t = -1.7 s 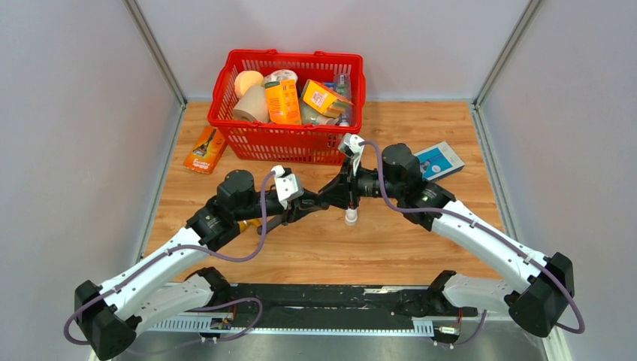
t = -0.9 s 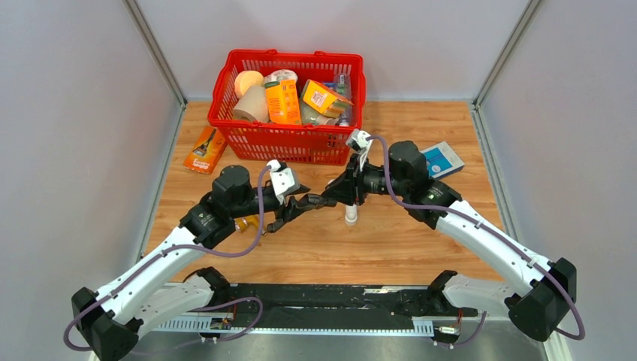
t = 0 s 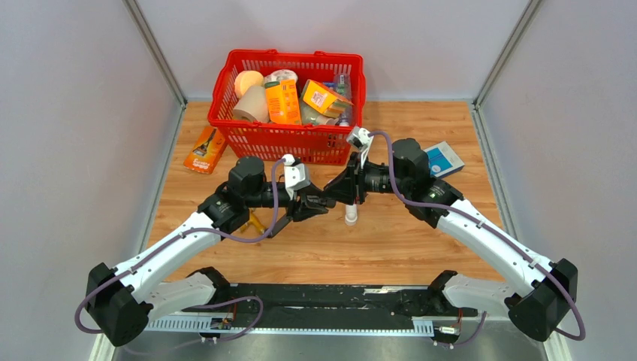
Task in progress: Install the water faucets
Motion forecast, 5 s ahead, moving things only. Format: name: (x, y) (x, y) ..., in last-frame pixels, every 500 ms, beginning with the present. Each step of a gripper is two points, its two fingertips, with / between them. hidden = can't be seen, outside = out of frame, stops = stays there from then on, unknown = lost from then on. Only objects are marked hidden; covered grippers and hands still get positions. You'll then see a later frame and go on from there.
dark metal faucet with long spout: (302, 211) (291, 204) (274, 199) (268, 198) (267, 198) (272, 201) (281, 203) (289, 201) stops
white plastic elbow fitting: (350, 213) (350, 213) (350, 213) (350, 213) (350, 213) (344, 202) (337, 182) (338, 164) (333, 171) (331, 174) (330, 177)
robot's left gripper: (326, 196)/(328, 210) (317, 189)/(320, 198) (290, 178)/(296, 185) (287, 180)/(293, 187) (286, 180)/(292, 187) (290, 182)/(295, 189) (303, 195)/(306, 203) (314, 190)/(315, 200) stops
robot's right gripper: (321, 193)/(323, 190) (323, 189)/(331, 176) (343, 183)/(363, 171) (346, 211)/(367, 205) (345, 216)/(362, 212) (345, 214)/(353, 212) (332, 183)/(337, 175) (334, 171)/(334, 158) (330, 178)/(328, 166) (330, 180)/(329, 167) (330, 184)/(328, 172)

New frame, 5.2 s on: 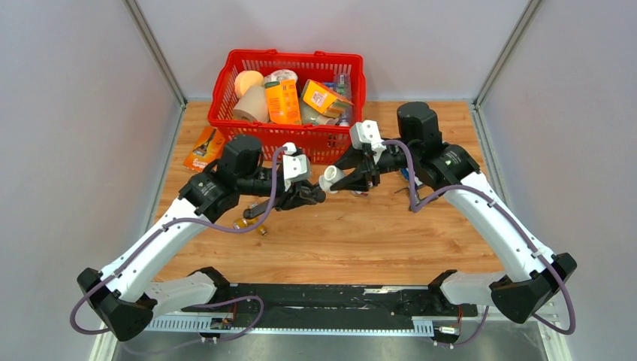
dark metal faucet with long spout: (289, 200) (287, 203) (284, 203) (286, 203) (288, 205) (291, 206) (293, 210) (288, 210) (296, 212) (299, 211) (292, 208)
white plastic elbow fitting: (330, 179) (328, 180) (325, 177) (324, 176) (326, 180) (327, 182) (325, 184) (311, 177) (322, 183) stops
robot's left gripper: (316, 192)/(317, 202) (314, 194)/(316, 204) (312, 191)/(314, 201) (311, 187)/(315, 196) (312, 189)/(317, 197) (311, 186)/(317, 193) (310, 192)/(316, 199) (297, 184)/(304, 191) (316, 198)/(320, 207) (321, 199)/(324, 208) (313, 185)/(319, 193)
robot's right gripper: (330, 185)/(328, 173) (328, 189)/(326, 177) (323, 184)/(323, 174) (321, 177)/(325, 172) (324, 177)/(330, 178) (325, 176)/(332, 178) (325, 170)/(338, 175) (328, 162)/(348, 155) (333, 194)/(336, 161) (326, 193)/(326, 177) (319, 173)/(326, 169)

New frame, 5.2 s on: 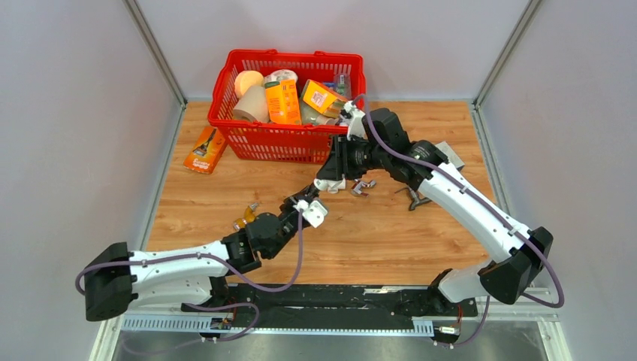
dark metal faucet with long spout: (290, 206) (289, 201) (294, 210) (302, 212) (304, 211) (299, 209) (300, 205) (289, 201) (302, 219) (310, 220) (300, 210)
white plastic elbow fitting: (324, 180) (319, 179) (322, 186) (335, 194) (339, 194) (338, 188) (336, 179) (320, 172) (340, 197) (350, 204) (338, 191)
robot's left gripper: (311, 186)/(318, 193) (304, 182)/(311, 189) (314, 198)/(317, 207) (328, 204)/(328, 214) (330, 205)/(329, 214) (326, 197)/(329, 207) (317, 183)/(323, 189) (307, 181)/(314, 189) (326, 210)/(328, 219) (338, 214)/(338, 224) (327, 194)/(330, 203)
robot's right gripper: (320, 174)/(328, 173) (319, 164)/(338, 155) (350, 203)/(352, 165) (344, 208)/(338, 173) (338, 205)/(333, 178) (334, 201)/(333, 188) (328, 185)/(336, 184) (327, 182)/(346, 164) (351, 211)/(355, 172) (346, 220)/(342, 190) (333, 202)/(334, 189)

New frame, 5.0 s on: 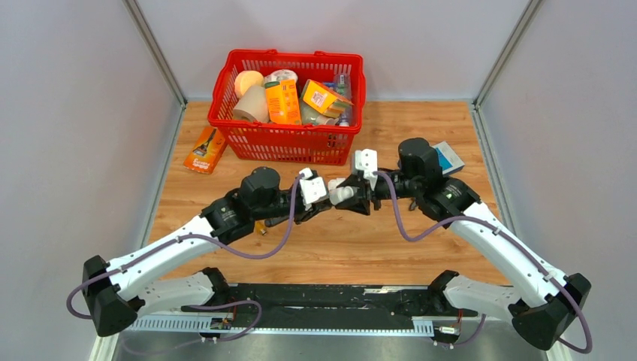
white plastic elbow fitting: (339, 192) (328, 177) (325, 180) (333, 193) (344, 200) (340, 186) (337, 179) (332, 185) (328, 189) (328, 185) (328, 181)
robot's left gripper: (328, 197)/(331, 207) (311, 180)/(317, 187) (308, 180)/(314, 188) (319, 205)/(321, 214) (332, 210)/(331, 218) (327, 201)/(328, 210) (319, 185)/(325, 192) (309, 177)/(316, 185) (316, 202)/(319, 211) (332, 206)/(332, 215) (323, 189)/(327, 198)
robot's right gripper: (335, 205)/(336, 191) (319, 180)/(326, 176) (327, 161)/(348, 155) (350, 198)/(359, 158) (342, 211)/(339, 177) (334, 196)/(334, 185) (332, 176)/(339, 176) (341, 153)/(363, 149) (355, 199)/(364, 159) (342, 212)/(339, 181) (331, 189)/(333, 178)

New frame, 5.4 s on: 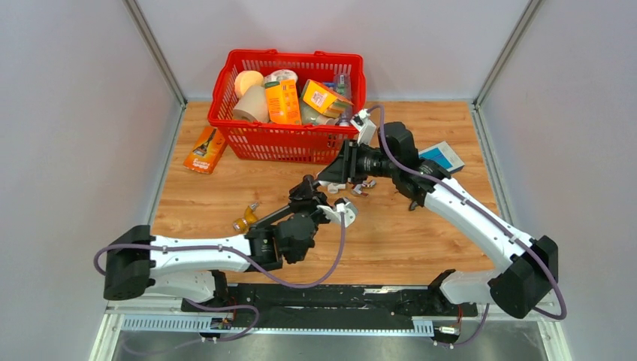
dark metal faucet with long spout: (293, 202) (289, 201) (292, 212) (295, 212) (296, 208) (298, 205) (292, 208) (293, 220) (298, 221) (299, 211) (297, 205)
white plastic elbow fitting: (328, 178) (325, 179) (334, 189) (339, 193) (337, 188) (335, 182) (329, 183) (339, 201) (347, 208) (340, 193) (332, 181)
robot's left gripper: (310, 180)/(315, 186) (308, 181)/(314, 189) (321, 198)/(324, 208) (335, 207)/(335, 217) (323, 195)/(327, 205) (318, 184)/(322, 190) (313, 189)/(319, 198) (327, 214)/(328, 224) (336, 215)/(335, 225) (324, 191)/(328, 200) (316, 182)/(320, 188)
robot's right gripper: (320, 176)/(326, 175) (329, 160)/(348, 150) (349, 207)/(352, 166) (338, 211)/(335, 184) (327, 195)/(328, 184) (321, 175)/(328, 176) (336, 170)/(354, 146) (346, 217)/(346, 176) (342, 221)/(337, 198) (328, 194)/(332, 185) (321, 179)/(327, 179)

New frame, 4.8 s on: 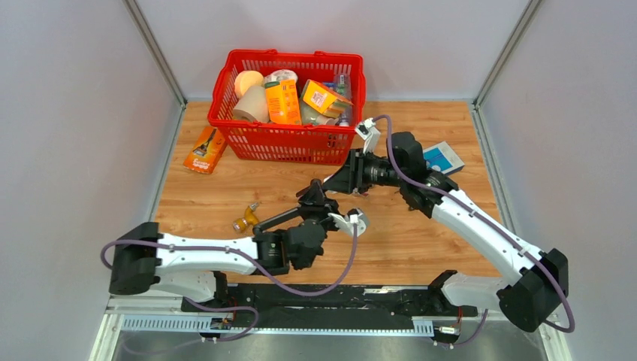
dark metal faucet with long spout: (299, 205) (293, 208) (288, 215) (300, 222) (297, 209) (296, 203) (296, 209) (296, 216) (300, 212) (295, 193) (291, 196)
white plastic elbow fitting: (334, 182) (330, 185) (330, 196) (344, 206) (338, 190) (332, 179) (335, 185) (342, 195) (347, 196) (334, 172) (328, 174)
robot's left gripper: (319, 184)/(324, 191) (320, 187)/(326, 194) (318, 206)/(321, 216) (335, 216)/(335, 226) (325, 194)/(329, 204) (316, 182)/(320, 188) (302, 178)/(308, 187) (331, 203)/(332, 214) (335, 203)/(335, 214) (320, 174)/(325, 183) (321, 175)/(326, 181)
robot's right gripper: (323, 185)/(329, 183) (324, 168)/(340, 159) (348, 203)/(355, 162) (344, 219)/(339, 195) (332, 193)/(334, 182) (323, 170)/(330, 171) (341, 169)/(358, 141) (347, 211)/(347, 169) (340, 207)/(338, 194) (325, 174)/(330, 168) (323, 165)/(333, 163)

